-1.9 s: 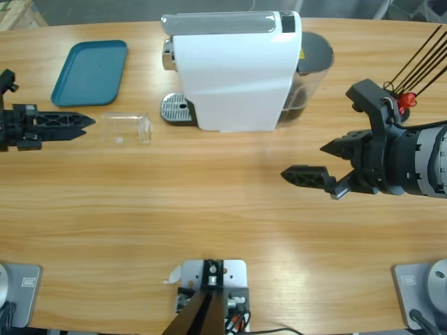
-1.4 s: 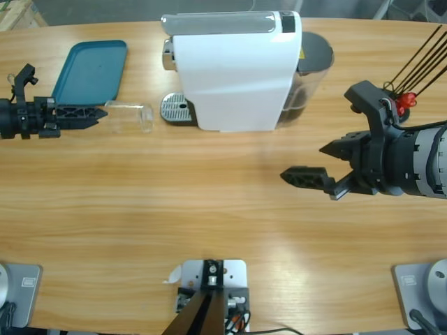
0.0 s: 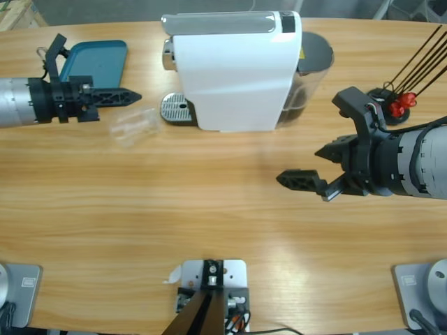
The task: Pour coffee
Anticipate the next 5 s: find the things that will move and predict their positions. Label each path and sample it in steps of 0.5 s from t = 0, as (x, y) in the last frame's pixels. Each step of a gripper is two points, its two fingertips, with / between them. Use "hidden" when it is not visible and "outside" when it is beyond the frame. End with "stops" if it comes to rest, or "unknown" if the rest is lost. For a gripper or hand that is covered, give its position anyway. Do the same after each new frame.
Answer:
clear glass cup: (135, 126) (105, 132) (101, 131) (113, 136) (124, 142) (126, 142) (112, 137) (105, 132) (104, 131) (107, 130) (145, 133)
robot's left gripper: (122, 94)/(122, 94) (54, 135)/(69, 129) (22, 166)/(25, 134) (53, 157)/(54, 128) (78, 168)/(82, 142) (105, 153)/(109, 128) (101, 144)/(103, 127) (87, 141)/(90, 124) (83, 130)/(83, 130) (84, 129)/(84, 129) (57, 111)/(57, 111)
robot's right gripper: (291, 179)/(330, 156) (291, 180)/(330, 156) (290, 178)/(329, 155) (290, 180)/(328, 157) (290, 181)/(328, 158) (293, 187)/(331, 164) (292, 185)/(329, 163) (290, 188)/(327, 165) (287, 189)/(323, 165) (285, 193)/(320, 169) (284, 194)/(319, 169)

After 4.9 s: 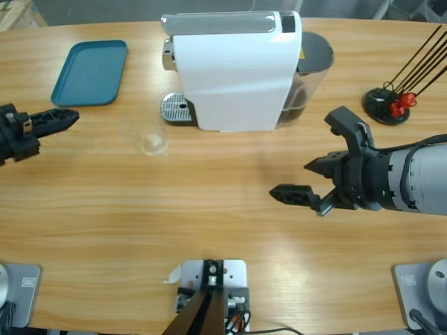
clear glass cup: (145, 133) (145, 132) (146, 130) (147, 130) (147, 130) (147, 130) (146, 129) (143, 124) (146, 113) (152, 100) (157, 95)
robot's left gripper: (57, 115)/(57, 115) (55, 121)/(68, 120) (64, 135)/(76, 192) (95, 115)/(112, 157) (116, 107)/(132, 145) (124, 107)/(140, 143) (133, 116)/(137, 123) (134, 121)/(134, 121) (125, 95)/(125, 95) (141, 86)/(141, 86) (149, 80)/(149, 80)
robot's right gripper: (284, 193)/(319, 169) (284, 195)/(319, 170) (286, 194)/(320, 164) (275, 193)/(308, 165) (273, 197)/(306, 170) (270, 197)/(302, 170) (266, 196)/(299, 170) (265, 195)/(297, 170) (261, 193)/(294, 168) (264, 188)/(298, 163) (280, 172)/(315, 145)

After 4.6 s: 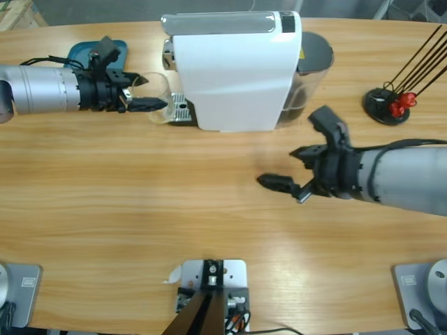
clear glass cup: (153, 98) (158, 94) (162, 92) (165, 92) (168, 92) stops
robot's left gripper: (143, 88)/(143, 88) (149, 80)/(149, 80) (155, 79)/(155, 79) (160, 79)/(161, 80) (154, 65)/(174, 92) (151, 70)/(171, 98) (133, 67)/(154, 98) (25, 81)/(58, 106) (10, 103)/(42, 128) (11, 104)/(43, 130) (15, 106)/(46, 131)
robot's right gripper: (270, 181)/(304, 156) (288, 167)/(324, 140) (309, 166)/(345, 135) (318, 163)/(355, 132) (319, 165)/(355, 133) (320, 167)/(356, 135) (331, 163)/(369, 130) (373, 38)/(415, 24) outside outside outside

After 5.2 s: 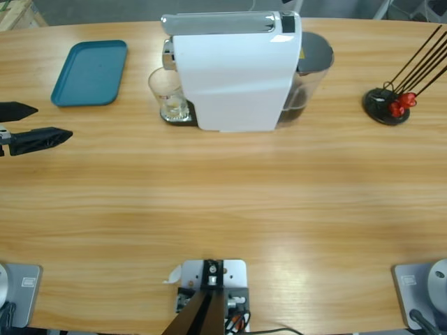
robot's left gripper: (16, 107)/(47, 132) (19, 109)/(50, 134) (20, 109)/(52, 135) (21, 110)/(52, 135) (21, 110)/(52, 135) (26, 117)/(56, 143) (15, 122)/(42, 148) outside/(20, 161) outside/(8, 161) stops
robot's right gripper: outside outside (302, 1)/(302, 1) (299, 7)/(299, 7) outside outside (350, 70)/(383, 48) (341, 111)/(372, 78) (335, 128)/(365, 93) (334, 127)/(364, 92) (342, 121)/(372, 85)

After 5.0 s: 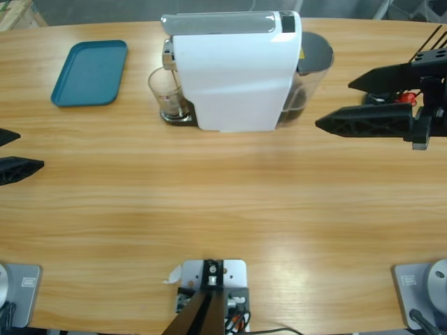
robot's left gripper: outside/(6, 164) outside/(0, 164) outside outside outside outside outside outside outside outside/(1, 126) outside/(22, 126)
robot's right gripper: (342, 121)/(372, 85) (350, 123)/(381, 86) (349, 126)/(380, 88) (348, 131)/(379, 92) (348, 131)/(378, 93) (348, 132)/(378, 93) (347, 128)/(378, 90) (340, 121)/(372, 84) (332, 121)/(364, 85) (331, 121)/(364, 85) (329, 118)/(362, 82)

